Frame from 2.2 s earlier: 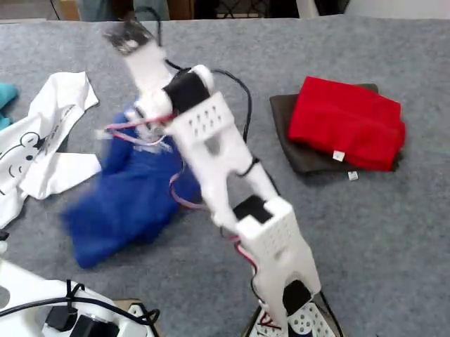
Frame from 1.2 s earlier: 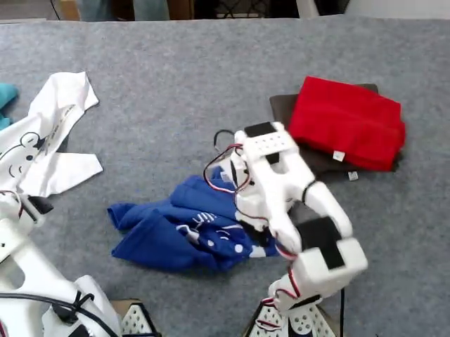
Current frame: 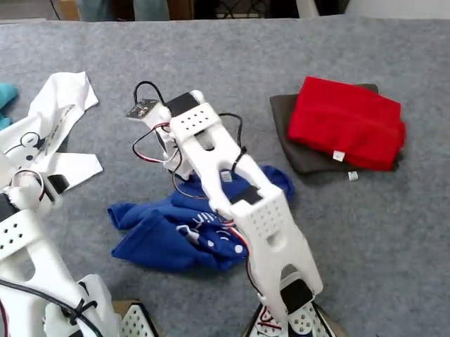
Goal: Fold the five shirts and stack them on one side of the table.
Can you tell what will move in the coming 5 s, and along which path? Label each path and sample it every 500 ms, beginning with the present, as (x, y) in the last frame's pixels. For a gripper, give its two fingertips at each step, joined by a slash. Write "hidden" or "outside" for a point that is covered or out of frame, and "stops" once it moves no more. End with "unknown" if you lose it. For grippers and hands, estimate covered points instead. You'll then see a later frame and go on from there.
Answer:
blue printed T-shirt: (200, 220) (200, 215) (200, 210) (212, 189) (215, 182) (211, 187) (207, 192) stops
left gripper: (66, 187)/(68, 183) (66, 187)/(68, 183) (66, 187)/(68, 183) (89, 167)/(90, 162) (94, 149)/(97, 143) (84, 135)/(89, 128) (74, 121)/(82, 113) (92, 122)/(106, 108) (129, 131)/(150, 111) (135, 131)/(156, 112) (141, 131)/(161, 112)
right gripper: (185, 176)/(190, 172) (196, 156)/(201, 152) (207, 135)/(212, 132) (250, 82)/(255, 80) (255, 65)/(261, 61) (228, 77)/(238, 71) (202, 90)/(215, 80) (231, 88)/(246, 81) (296, 78)/(314, 77) (303, 78)/(321, 77) (310, 78)/(328, 78)

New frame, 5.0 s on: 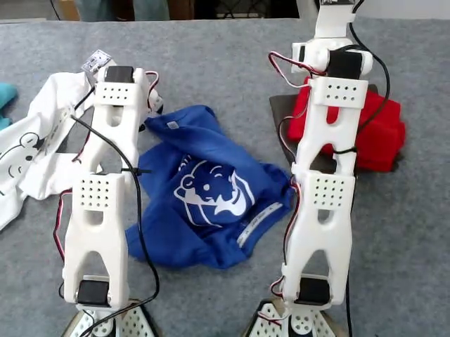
blue printed T-shirt: (205, 194) (205, 194) (205, 194) (204, 193) (194, 190) (171, 190) (149, 190) (149, 200) (155, 213) (162, 226) (162, 226)
left gripper: (141, 131)/(161, 112) (143, 131)/(157, 118) (145, 130)/(154, 122) (142, 113)/(147, 110) (121, 107)/(125, 103) (85, 143)/(89, 140) (48, 179)/(52, 177) (39, 202)/(43, 199) (36, 221)/(40, 218) (34, 240)/(37, 237) (34, 241)/(37, 238)
right gripper: (310, 78)/(328, 78) (310, 78)/(328, 78) (310, 78)/(328, 78) (311, 78)/(329, 78) (294, 91)/(310, 90) (245, 125)/(260, 120) (197, 159)/(210, 151) (195, 163)/(209, 153) (206, 160)/(221, 148) (216, 157)/(233, 144) (187, 167)/(204, 155)

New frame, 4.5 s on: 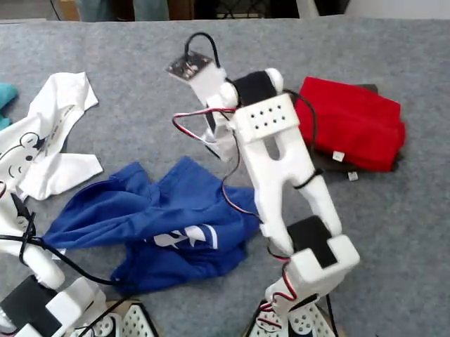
blue printed T-shirt: (162, 226) (162, 226) (162, 226) (163, 221) (167, 186) (173, 136) (219, 180) (196, 174) (195, 144) (204, 164) (208, 176)
left gripper: (34, 240)/(37, 237) (34, 241)/(37, 238) (33, 241)/(37, 237) (29, 233)/(32, 229) (13, 204)/(16, 200) outside (2, 222)/(3, 218) (11, 161)/(17, 159) (25, 90)/(31, 88) (69, 137)/(75, 135) (94, 187)/(99, 186)
right gripper: (216, 157)/(233, 144) (187, 167)/(204, 155) (178, 169)/(190, 161) (184, 156)/(189, 153) (197, 92)/(203, 89) (264, 11)/(273, 9) (375, 41)/(388, 40) (255, 14)/(264, 12) (242, 11)/(249, 11) (258, 68)/(263, 67) (273, 146)/(278, 144)

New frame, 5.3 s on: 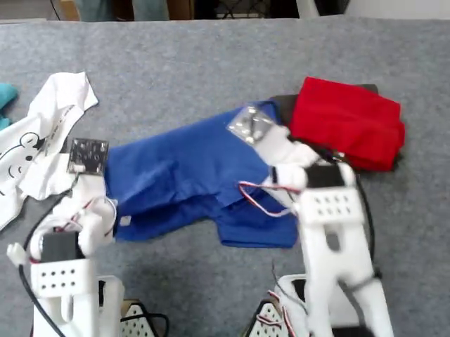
blue printed T-shirt: (208, 180) (204, 185) (202, 187) (201, 187) (201, 187) (201, 187) (201, 187) (200, 187) (200, 187) (197, 187) (192, 187)
left gripper: (99, 216)/(104, 214) (105, 237)/(110, 236) (102, 240)/(109, 239) (87, 235)/(100, 234) (72, 208)/(92, 206) (89, 176)/(109, 172) (105, 167)/(125, 165) (106, 166)/(125, 164) (108, 165)/(126, 163) (94, 165)/(112, 162) (54, 176)/(71, 170)
right gripper: (288, 198)/(293, 195) (295, 233)/(300, 230) (293, 237)/(301, 231) (295, 235)/(308, 224) (289, 203)/(306, 188) (268, 158)/(285, 146) (260, 145)/(276, 136) stops

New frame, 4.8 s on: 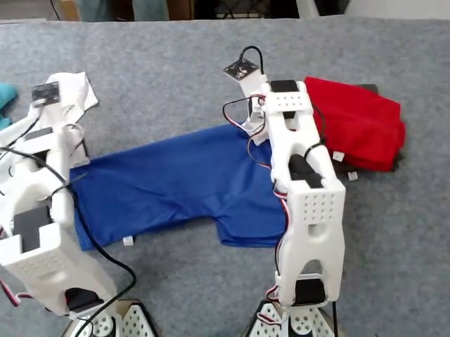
left gripper: (72, 166)/(89, 161) (27, 191)/(44, 183) (48, 155)/(66, 148) (64, 178)/(79, 169) (70, 173)/(86, 165) (67, 168)/(83, 161) (68, 192)/(85, 184) (73, 197)/(90, 189) stops
right gripper: (260, 145)/(275, 136) (259, 144)/(274, 135) (259, 144)/(274, 135) (259, 144)/(274, 135) (261, 138)/(276, 128) (275, 114)/(290, 105) (278, 165)/(287, 146) (270, 244)/(272, 222) (265, 260)/(265, 240) (263, 255)/(263, 236) (265, 243)/(264, 224)

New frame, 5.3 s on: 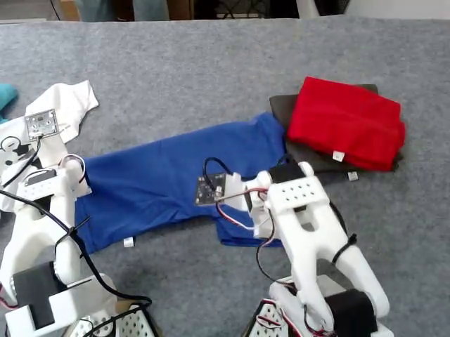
blue printed T-shirt: (190, 186) (190, 186) (190, 186) (186, 184) (177, 181) (174, 180) stops
left gripper: (75, 195)/(91, 187) (75, 195)/(91, 187) (75, 195)/(91, 187) (75, 195)/(91, 187) (75, 195)/(91, 187) (75, 195)/(91, 187) (75, 195)/(91, 187) (75, 195)/(91, 187) (75, 195)/(91, 187) (72, 195)/(88, 186) (53, 183)/(70, 174)
right gripper: (266, 236)/(264, 216) (264, 252)/(263, 234) (262, 244)/(261, 238) (262, 221)/(261, 216) (241, 176)/(242, 170) (242, 150)/(243, 139) (242, 147)/(246, 135) (233, 152)/(240, 141) (223, 161)/(233, 152) (224, 156)/(235, 146) (245, 151)/(256, 142)

